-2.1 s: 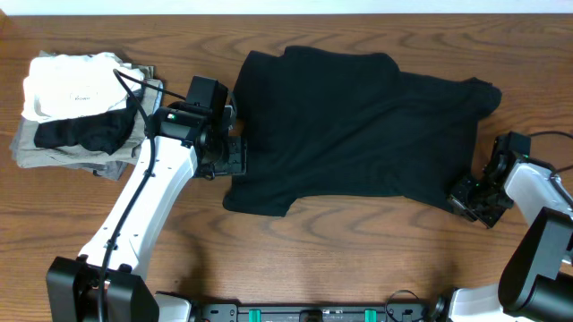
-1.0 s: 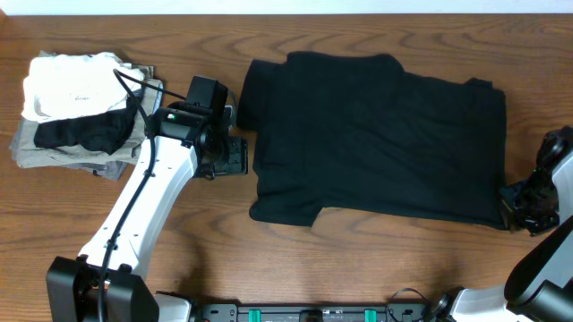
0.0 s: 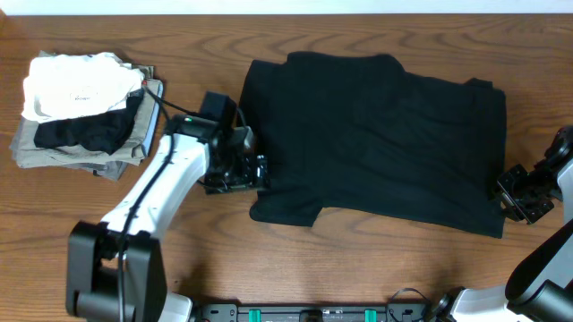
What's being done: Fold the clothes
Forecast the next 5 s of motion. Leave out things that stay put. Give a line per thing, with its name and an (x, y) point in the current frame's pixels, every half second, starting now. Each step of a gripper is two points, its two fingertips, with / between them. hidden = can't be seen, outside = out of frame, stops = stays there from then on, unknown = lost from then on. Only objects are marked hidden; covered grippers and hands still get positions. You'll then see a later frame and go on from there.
robot's left gripper: (238, 189)/(271, 188) (247, 204)/(278, 204) (249, 206)/(277, 206) (260, 214)/(261, 214) (251, 236)/(252, 236) (241, 234)/(253, 233) (250, 178)/(262, 179) (256, 178)/(267, 180) (244, 182)/(256, 182) (242, 185)/(243, 185) (225, 155)/(226, 155)
robot's right gripper: (493, 199)/(502, 211) (493, 199)/(501, 210) (493, 200)/(501, 210) (493, 200)/(501, 210) (493, 200)/(501, 210) (494, 200)/(503, 212) (494, 204)/(494, 204) (478, 216)/(478, 216) (485, 225)/(485, 225) stops

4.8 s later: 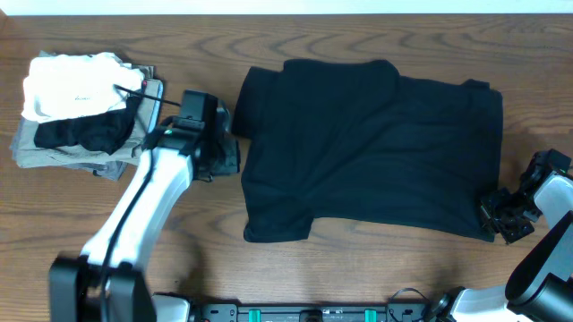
black t-shirt: (365, 149) (365, 149) (365, 149) (362, 151) (358, 152) (356, 154) (354, 155) (352, 157) stops
robot's left gripper: (229, 159)/(230, 159) (252, 164)/(253, 164) (265, 178)/(266, 178) (252, 180)/(253, 180) (247, 180)/(248, 180) (228, 196)/(229, 195) (225, 171)/(226, 170) (244, 137)/(245, 137) (248, 141)/(249, 142) (237, 144)/(238, 144) (230, 144)/(231, 144)
robot's right gripper: (486, 227)/(486, 227) (486, 226)/(486, 226) (485, 227)/(485, 227) (484, 228)/(484, 228) (487, 237)/(487, 237) (495, 248)/(495, 248) (508, 205)/(508, 205) (459, 145)/(459, 145) (452, 160)/(452, 160) (457, 166)/(457, 166) (466, 174)/(466, 174)

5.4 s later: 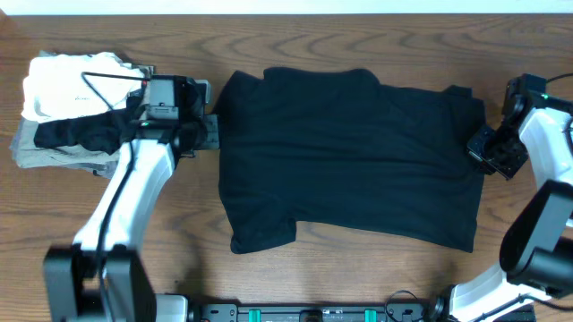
black t-shirt: (346, 157) (346, 157) (346, 157) (345, 162) (345, 167) (345, 171) stops
robot's left gripper: (211, 129)/(216, 129) (232, 183)/(234, 183) (236, 195)/(236, 195) (228, 208)/(229, 208) (219, 206)/(220, 205) (219, 121)/(222, 120) (244, 114)/(245, 114) (247, 127)/(248, 126) (236, 128)/(237, 128) (221, 115)/(227, 114) (229, 112)/(250, 114)
robot's right gripper: (478, 169)/(478, 169) (451, 196)/(451, 196) (448, 204)/(448, 204) (466, 224)/(466, 224) (479, 221)/(479, 221) (482, 130)/(482, 130) (448, 117)/(448, 117) (439, 141)/(439, 141) (455, 146)/(455, 146) (463, 142)/(463, 142) (451, 140)/(451, 140)

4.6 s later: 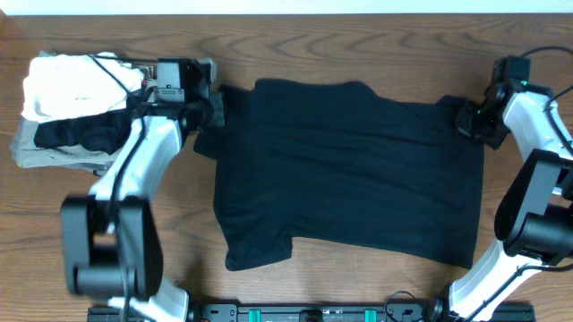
robot's left gripper: (218, 102)/(226, 101) (224, 120)/(253, 122) (198, 137)/(239, 137) (191, 186)/(233, 177) (175, 190)/(220, 178) (210, 107)/(236, 105) (258, 72)/(258, 72) (261, 90)/(262, 90) (256, 91)/(257, 91) (249, 89)/(250, 89) (246, 85)/(248, 85)
robot's right gripper: (465, 132)/(466, 133) (447, 145)/(447, 145) (447, 149)/(464, 159) (444, 151)/(459, 159) (443, 146)/(460, 156) (450, 107)/(462, 114) (450, 106)/(460, 112) (444, 115)/(454, 120) (452, 123)/(461, 128) (473, 123)/(473, 123) (481, 124)/(481, 124)

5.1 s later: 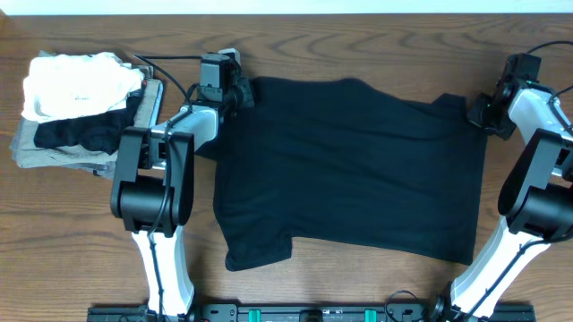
robot's left gripper: (244, 83)/(248, 83) (217, 62)/(254, 57) (196, 111)/(240, 105) (185, 149)/(231, 143) (186, 142)/(232, 135) (209, 115)/(221, 114) (235, 89)/(237, 89) (239, 105)/(240, 104) (222, 121)/(222, 121) (200, 111)/(201, 111) (173, 156)/(174, 156)
robot's right gripper: (482, 124)/(482, 125) (493, 105)/(504, 112) (472, 117)/(506, 138) (442, 118)/(475, 135) (405, 51)/(441, 63) (363, 50)/(392, 61) (345, 69)/(373, 79) (341, 97)/(369, 106) (351, 112)/(379, 120) (374, 103)/(408, 112) (403, 124)/(449, 140)

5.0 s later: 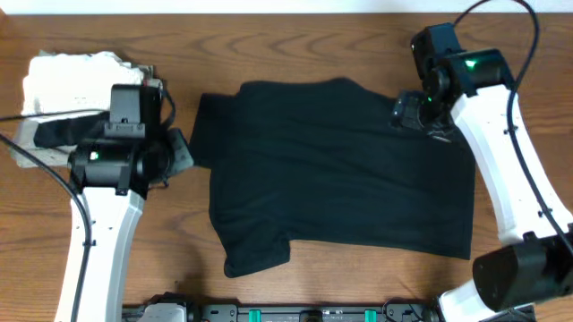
robot's left gripper: (173, 156)/(174, 156) (186, 207)/(187, 207) (189, 240)/(201, 233) (207, 261)/(228, 250) (215, 265)/(236, 257) (224, 267)/(240, 263) (232, 265)/(233, 264) stops
robot's right gripper: (403, 124)/(449, 140) (410, 137)/(458, 157) (424, 143)/(472, 165) (430, 147)/(476, 171) (440, 154)/(484, 179) (441, 156)/(484, 182) (448, 168)/(491, 195) (444, 205)/(480, 240) (453, 231)/(478, 271) (457, 235)/(476, 268) (461, 243)/(476, 273)

